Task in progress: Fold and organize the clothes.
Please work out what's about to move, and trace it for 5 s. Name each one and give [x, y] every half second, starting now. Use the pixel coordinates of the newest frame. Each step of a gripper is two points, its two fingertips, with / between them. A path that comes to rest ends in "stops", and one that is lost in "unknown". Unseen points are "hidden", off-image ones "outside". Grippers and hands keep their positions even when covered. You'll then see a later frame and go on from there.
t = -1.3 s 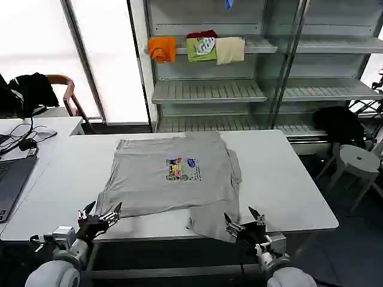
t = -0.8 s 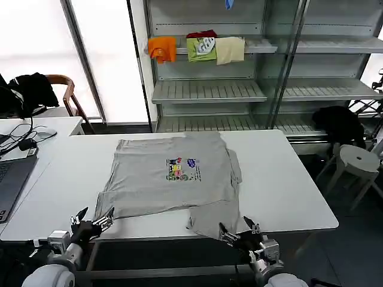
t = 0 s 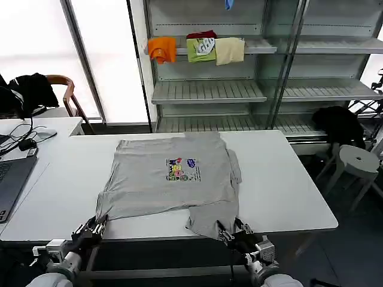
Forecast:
grey printed polo shirt: [175, 179] [175, 174] [175, 169] [175, 163] [174, 162] [174, 162] [174, 161] [174, 161] [174, 161] [176, 162] [176, 167]
robot's left gripper: [102, 216]/[102, 216] [102, 208]/[103, 208] [107, 184]/[107, 184] [110, 167]/[110, 167] [111, 166]/[113, 166] [102, 167]/[120, 164] [101, 173]/[120, 172] [101, 181]/[120, 180] [111, 185]/[111, 185] [110, 184]/[110, 184] [105, 186]/[105, 186]
robot's right gripper: [225, 221]/[225, 221] [228, 206]/[228, 206] [227, 177]/[227, 177] [220, 152]/[220, 152] [213, 146]/[213, 146] [211, 140]/[228, 137] [221, 156]/[238, 153] [229, 172]/[245, 169] [234, 176]/[234, 176] [233, 178]/[233, 178] [236, 183]/[236, 183]

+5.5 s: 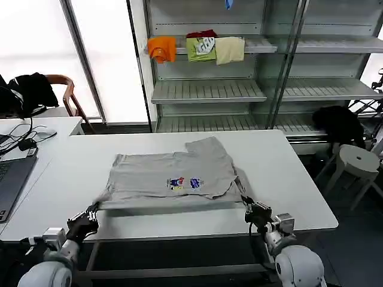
grey printed polo shirt: [176, 178] [174, 190] [174, 190] [174, 190] [174, 190] [174, 190] [174, 190] [172, 190] [171, 189] [169, 191] [169, 195]
robot's left gripper: [97, 203]/[97, 203] [80, 216]/[103, 214] [78, 186]/[102, 185] [102, 157]/[122, 157] [106, 158]/[124, 159] [105, 162]/[123, 163] [118, 165]/[118, 165] [120, 165]/[120, 165] [115, 154]/[115, 154] [113, 159]/[113, 159] [110, 172]/[110, 172]
robot's right gripper: [243, 197]/[243, 197] [235, 209]/[255, 204] [229, 170]/[251, 165] [218, 144]/[236, 141] [215, 147]/[231, 144] [211, 152]/[226, 148] [215, 154]/[215, 154] [213, 154]/[213, 154] [207, 145]/[207, 145] [207, 151]/[207, 151] [218, 165]/[218, 165]

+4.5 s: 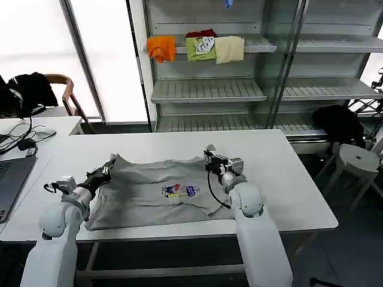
grey printed polo shirt: [169, 191] [169, 195] [168, 199] [167, 203] [167, 204] [167, 204] [167, 204] [166, 204] [164, 203] [121, 194] [104, 190]
robot's left gripper: [113, 159]/[113, 159] [110, 172]/[110, 172] [106, 181]/[106, 181] [104, 186]/[104, 186] [92, 186]/[110, 186] [84, 194]/[104, 192] [88, 199]/[102, 198] [101, 200]/[101, 200] [98, 195]/[98, 195] [59, 172]/[59, 172] [52, 153]/[52, 153]
robot's right gripper: [207, 151]/[207, 151] [218, 165]/[218, 165] [225, 178]/[225, 178] [217, 188]/[235, 184] [228, 189]/[247, 184] [241, 166]/[262, 164] [243, 150]/[264, 151] [246, 147]/[267, 148] [249, 146]/[269, 148] [248, 149]/[268, 150] [251, 154]/[271, 155]

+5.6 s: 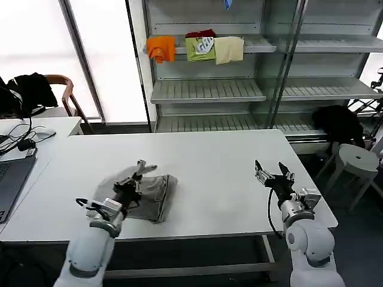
grey printed polo shirt: [136, 195] [139, 197] [140, 198] [141, 199] [141, 199] [141, 199] [141, 199] [103, 189] [55, 176] [26, 163] [84, 179]
robot's left gripper: [140, 170]/[140, 170] [166, 181]/[166, 181] [169, 187]/[188, 194] [127, 172]/[148, 177] [98, 182]/[119, 184] [99, 193]/[119, 194] [113, 197]/[114, 197] [109, 192]/[109, 192] [45, 167]/[46, 167] [20, 141]/[21, 141] [109, 180]/[109, 180]
robot's right gripper: [257, 158]/[278, 160] [255, 160]/[275, 162] [255, 162]/[275, 163] [254, 162]/[274, 163] [252, 165]/[273, 166] [251, 166]/[271, 167] [252, 165]/[272, 166] [252, 164]/[273, 165] [250, 165]/[270, 165] [251, 169]/[270, 170] [259, 173]/[279, 175]

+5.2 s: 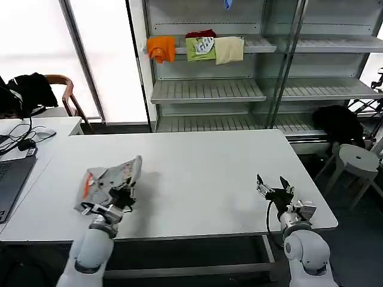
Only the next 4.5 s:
grey printed polo shirt: [108, 185] [152, 183] [162, 185] [162, 185] [166, 185] [179, 184] [190, 183] stops
robot's left gripper: [131, 177]/[131, 177] [171, 170]/[189, 179] [177, 162]/[197, 171] [139, 158]/[161, 163] [111, 173]/[132, 175] [108, 181]/[129, 182] [102, 182]/[124, 183] [92, 185]/[114, 185] [90, 183]/[111, 181] [87, 186]/[108, 183]
robot's right gripper: [259, 172]/[279, 174] [253, 172]/[273, 173] [219, 174]/[237, 174] [190, 178]/[192, 178] [191, 181]/[191, 181] [203, 175]/[203, 175] [211, 178]/[228, 179] [244, 186]/[264, 183] [264, 183]/[286, 179] [264, 182]/[285, 177]

